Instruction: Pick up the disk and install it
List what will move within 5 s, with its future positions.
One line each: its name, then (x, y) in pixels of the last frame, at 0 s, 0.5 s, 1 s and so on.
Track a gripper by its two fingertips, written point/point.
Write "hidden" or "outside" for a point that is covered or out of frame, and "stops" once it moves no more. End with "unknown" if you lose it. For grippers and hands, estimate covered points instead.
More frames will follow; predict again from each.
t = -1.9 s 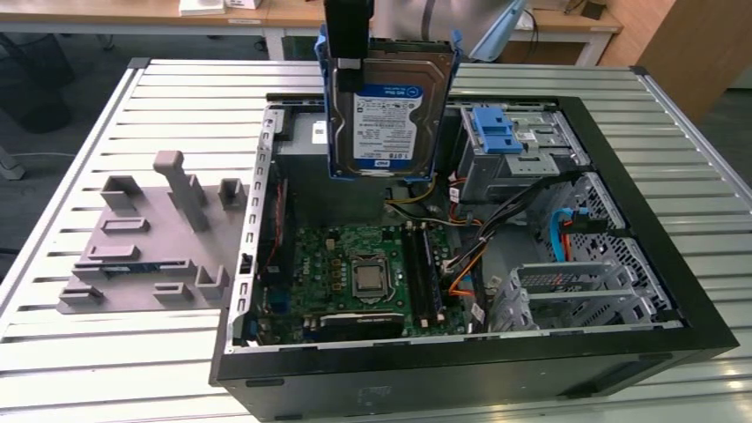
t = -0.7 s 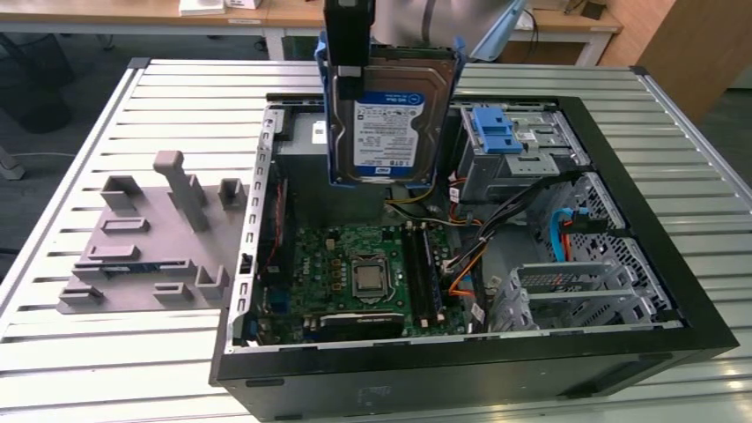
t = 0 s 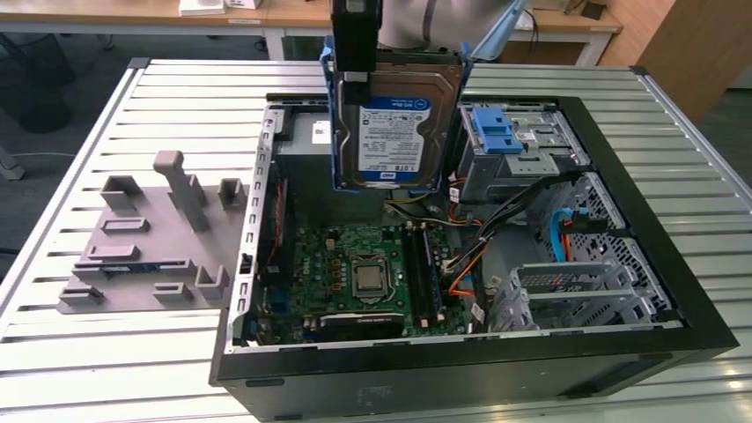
hard disk in blue caddy: (392, 122) (403, 124) (410, 128) (414, 135) (417, 141) (425, 141) (434, 142) (442, 142) (442, 142) (443, 145) (445, 147)
black Robotiq gripper: (356, 103)/(357, 86) (368, 105)/(368, 87) (376, 109)/(376, 91) (378, 116)/(378, 98) (381, 123)/(381, 105) (390, 123)/(389, 105) (399, 123)/(398, 105) (408, 123)/(407, 105) (408, 123)/(407, 105) (408, 127)/(407, 108) (409, 130)/(408, 111)

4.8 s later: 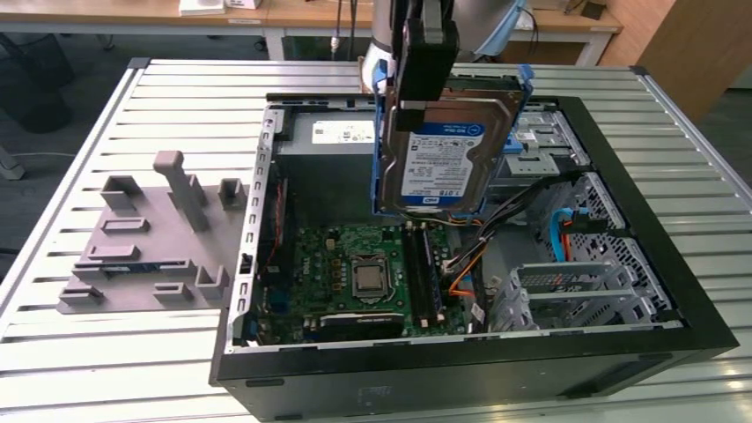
hard disk in blue caddy: (444, 147) (446, 148) (447, 151) (449, 156) (452, 166) (452, 168) (453, 169) (455, 175) (468, 177) (475, 179) (477, 182)
black Robotiq gripper: (409, 129)/(408, 110) (410, 131)/(409, 113) (412, 134)/(410, 116) (413, 140)/(412, 121) (414, 151)/(413, 132) (415, 153)/(414, 134) (415, 154)/(414, 135) (417, 160)/(416, 141) (431, 161)/(429, 143) (438, 164)/(436, 145) (441, 167)/(438, 148)

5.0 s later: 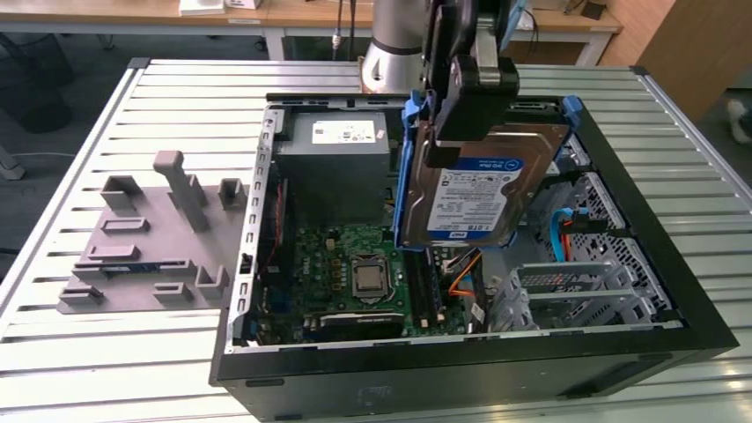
hard disk in blue caddy: (477, 182) (480, 184) (484, 186) (487, 188) (493, 191) (501, 200) (515, 207) (536, 209) (550, 210) (559, 211) (571, 214)
black Robotiq gripper: (441, 167)/(438, 148) (444, 169)/(442, 150) (448, 172)/(445, 153) (451, 175)/(448, 155) (458, 178)/(455, 158) (467, 188)/(463, 167) (481, 195)/(477, 174) (507, 196)/(502, 175) (524, 197)/(517, 176) (535, 198)/(528, 178) (549, 203)/(542, 182)

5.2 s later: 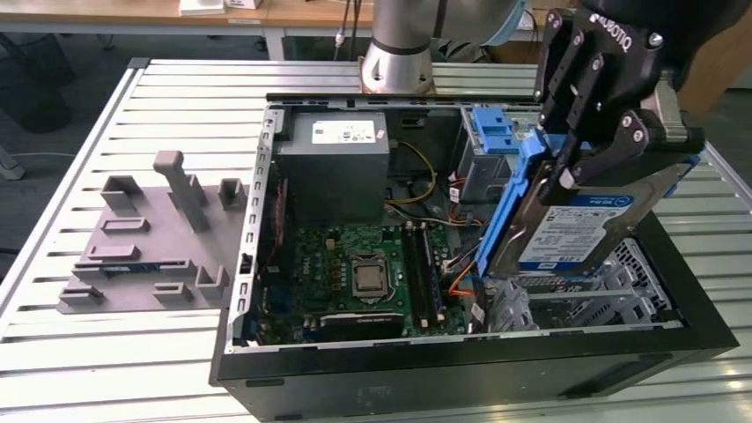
hard disk in blue caddy: (576, 215) (581, 215) (586, 215) (592, 215) (597, 215) (601, 215) (604, 216) (608, 216) (610, 216) (612, 216) (618, 217)
black Robotiq gripper: (555, 204)/(548, 183) (561, 205)/(553, 184) (567, 205)/(559, 184) (573, 205)/(565, 184) (579, 206)/(571, 184) (584, 206)/(575, 185) (589, 206)/(580, 185) (594, 207)/(584, 186) (597, 207)/(587, 186) (599, 207)/(590, 186) (605, 208)/(596, 186)

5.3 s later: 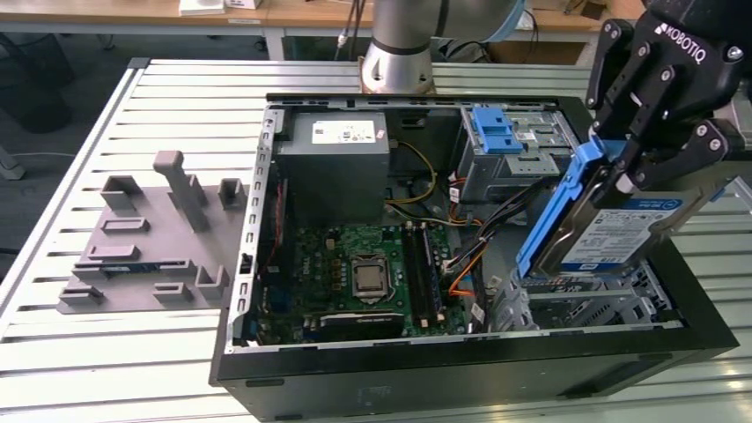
hard disk in blue caddy: (622, 217) (620, 220) (620, 221) (620, 223) (620, 224) (620, 226) (619, 227) (618, 228) (616, 230) (614, 233) (610, 237)
black Robotiq gripper: (609, 208)/(599, 187) (609, 210)/(599, 189) (609, 212)/(599, 191) (609, 214)/(599, 193) (609, 216)/(599, 195) (609, 218)/(599, 197) (609, 220)/(599, 199) (610, 222)/(599, 201) (607, 225)/(596, 204) (604, 228)/(594, 206) (601, 231)/(591, 210)

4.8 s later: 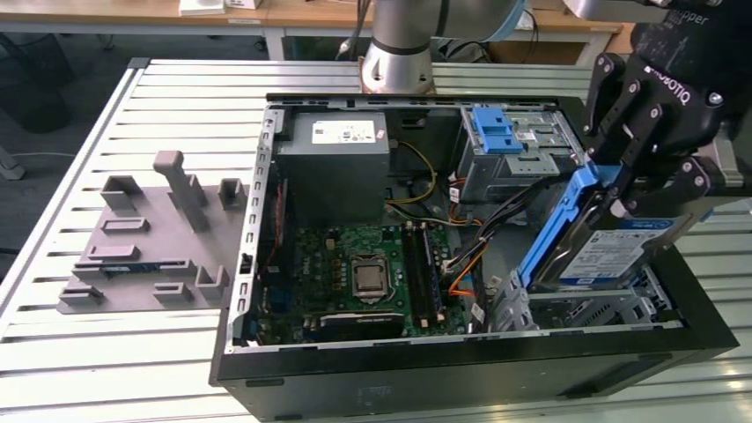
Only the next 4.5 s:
hard disk in blue caddy: (612, 235) (608, 241) (604, 246) (600, 251) (596, 257) (592, 261) (585, 270) (575, 282) (565, 295) (555, 308)
black Robotiq gripper: (603, 229)/(592, 208) (598, 234)/(589, 213) (594, 239)/(585, 218) (589, 244)/(580, 224) (584, 250)/(576, 230) (581, 254)/(573, 234) (578, 256)/(569, 235) (577, 258)/(566, 233) (576, 260)/(563, 231) (575, 262)/(559, 229)

